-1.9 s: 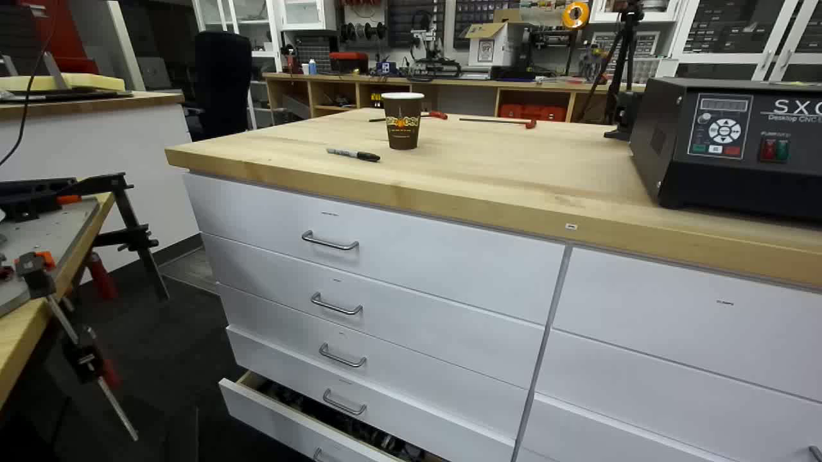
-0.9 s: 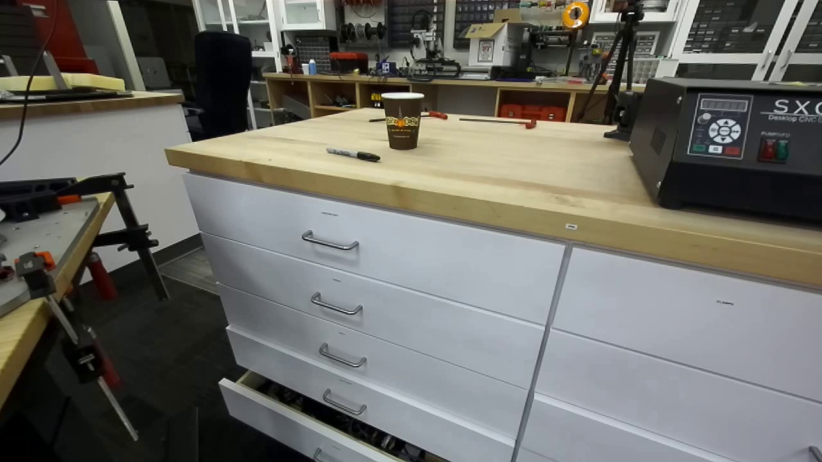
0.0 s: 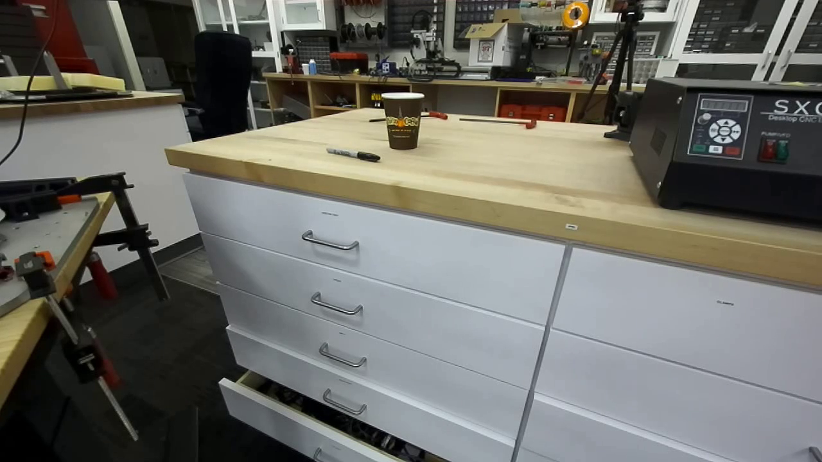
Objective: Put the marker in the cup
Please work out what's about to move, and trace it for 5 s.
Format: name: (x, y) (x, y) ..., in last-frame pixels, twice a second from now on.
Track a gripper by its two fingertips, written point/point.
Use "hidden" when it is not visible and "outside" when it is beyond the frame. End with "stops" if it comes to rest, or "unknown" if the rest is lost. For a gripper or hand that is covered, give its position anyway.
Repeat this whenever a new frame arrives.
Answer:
gripper: outside outside (386, 3)/(401, 5) (385, 20)/(408, 21) (377, 34)/(403, 32) (371, 45)/(399, 42) (355, 74)/(388, 73) (331, 98)/(367, 98) (341, 123)/(379, 119) (351, 140)/(387, 135) (354, 149)/(388, 143)

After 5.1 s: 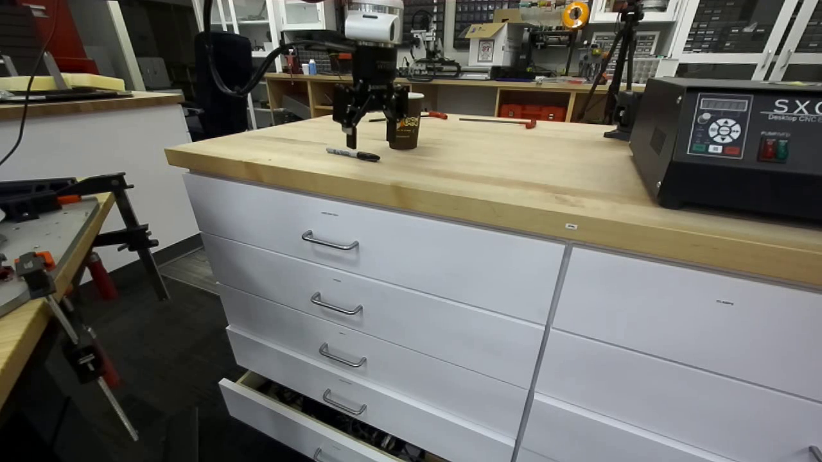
black and gray marker: (353, 154) (353, 154) (354, 153) (353, 149) (338, 135) (347, 113) (363, 70) (371, 31) (379, 23) (391, 27) (393, 30)
gripper: (354, 149)/(389, 144) (351, 160)/(385, 155) (365, 161)/(380, 158) (363, 156)/(369, 155) (349, 143)/(355, 142) (355, 119)/(361, 119) (380, 66)/(386, 67) (394, 15)/(397, 16) (410, 2)/(411, 3) (419, 9)/(420, 9) (419, 16)/(420, 17)

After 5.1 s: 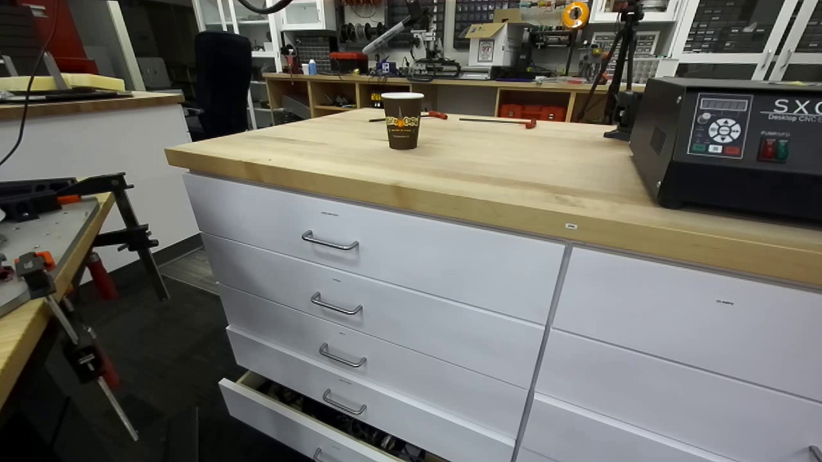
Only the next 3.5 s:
black and gray marker: (393, 31) (404, 33) (413, 46) (416, 56) (418, 61) (420, 65) stops
gripper: (420, 17)/(420, 18) (431, 13)/(429, 13) (435, 31)/(432, 30) (436, 43)/(434, 43) (442, 45)/(440, 45) (442, 48)/(439, 48) stops

